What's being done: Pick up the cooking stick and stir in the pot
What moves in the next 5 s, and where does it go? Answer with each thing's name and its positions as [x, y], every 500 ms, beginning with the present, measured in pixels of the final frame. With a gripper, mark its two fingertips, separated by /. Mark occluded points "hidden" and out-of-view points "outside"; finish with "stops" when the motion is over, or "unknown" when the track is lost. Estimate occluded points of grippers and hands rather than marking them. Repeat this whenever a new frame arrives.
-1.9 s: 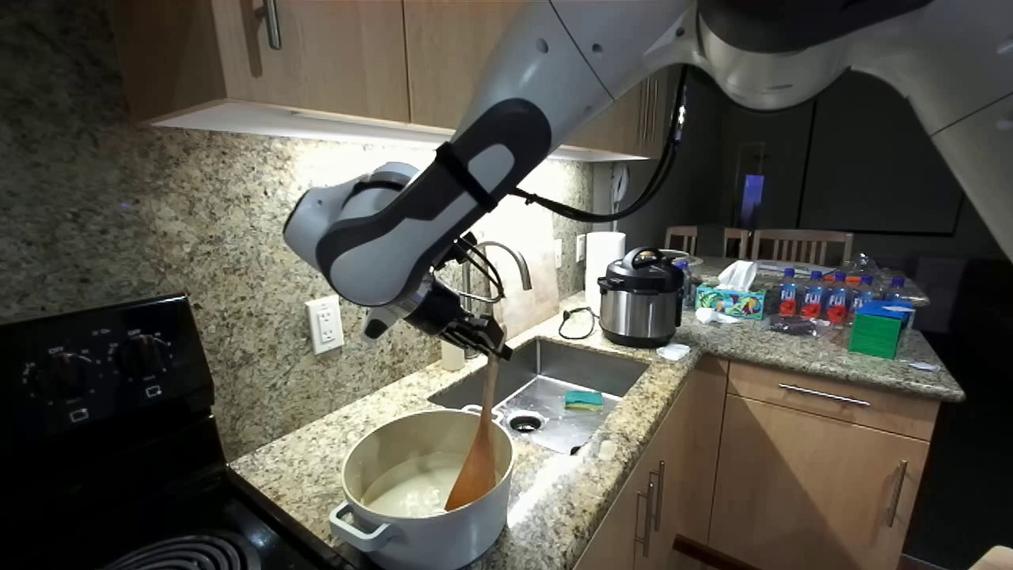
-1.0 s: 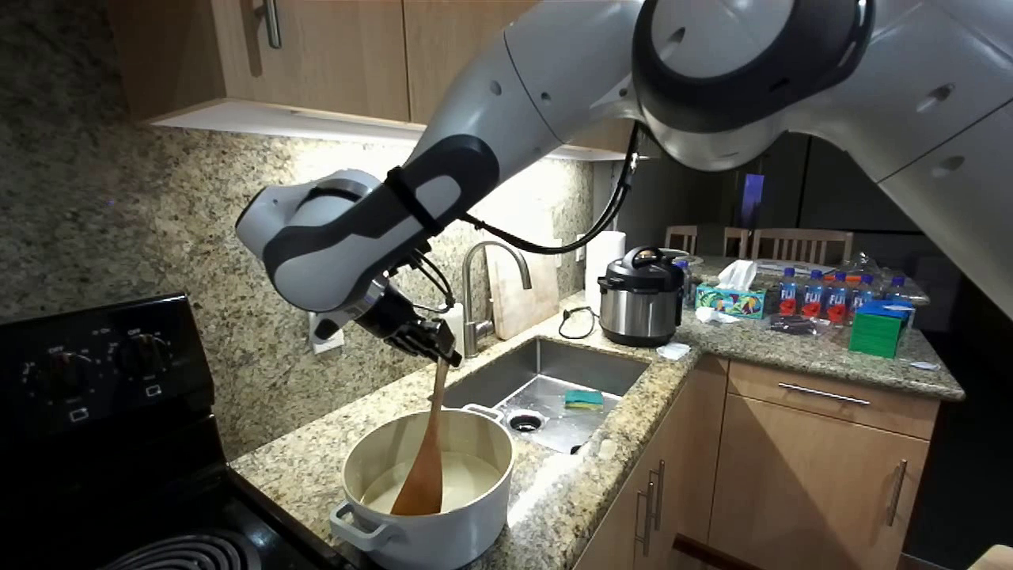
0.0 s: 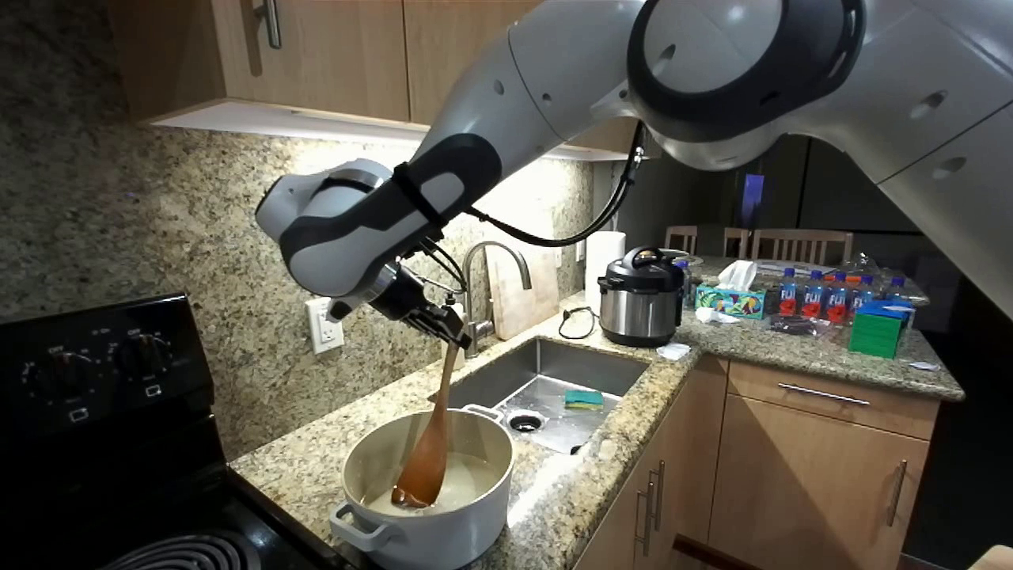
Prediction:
wooden spatula: [434, 437] [451, 447] [441, 450] [425, 443] [444, 434] [462, 430] [483, 443] [452, 452] [433, 449] [449, 440] [465, 432]
gripper: [459, 343]/[467, 344] [465, 359]/[475, 358] [452, 366]/[463, 365] [449, 348]/[459, 348] [472, 344]/[480, 345] [494, 341]/[502, 344] [508, 349]/[516, 351] [471, 372]/[480, 372] [459, 366]/[468, 367] [473, 359]/[481, 362] [494, 338]/[501, 342]

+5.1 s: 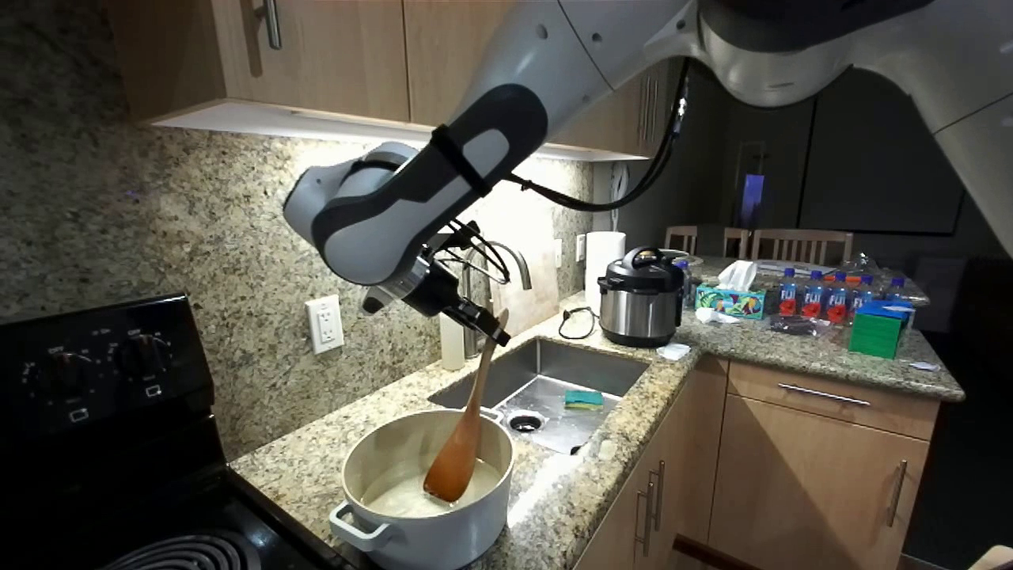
wooden spatula: [467, 431] [470, 443] [453, 453] [446, 464] [443, 467] [443, 469] [447, 472] stops
gripper: [498, 337]/[505, 341] [503, 346]/[512, 347] [473, 369]/[483, 368] [484, 383]/[493, 383] [497, 386]/[505, 387] [501, 392]/[508, 394] [500, 397]/[511, 399] [494, 398]/[517, 401] [488, 381]/[523, 384] [533, 363]/[577, 363] [594, 351]/[642, 343]

